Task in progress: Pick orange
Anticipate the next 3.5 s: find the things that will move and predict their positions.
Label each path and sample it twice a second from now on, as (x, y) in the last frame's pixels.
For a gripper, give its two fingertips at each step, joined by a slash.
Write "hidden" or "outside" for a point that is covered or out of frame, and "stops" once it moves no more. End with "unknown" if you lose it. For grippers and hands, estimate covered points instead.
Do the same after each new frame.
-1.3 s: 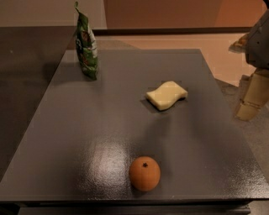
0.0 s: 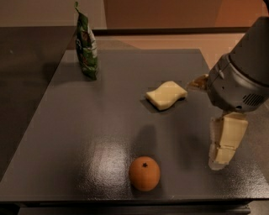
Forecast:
orange: (145, 174) (145, 174) (145, 174) (145, 174) (145, 174) (145, 172) (136, 160) (127, 150)
robot gripper: (188, 86)/(215, 168) (161, 110)/(193, 198) (143, 124)/(176, 212) (130, 135)/(160, 213) (128, 149)/(147, 205) (128, 157)/(140, 194) (118, 147)/(130, 184) (109, 137)/(121, 175)

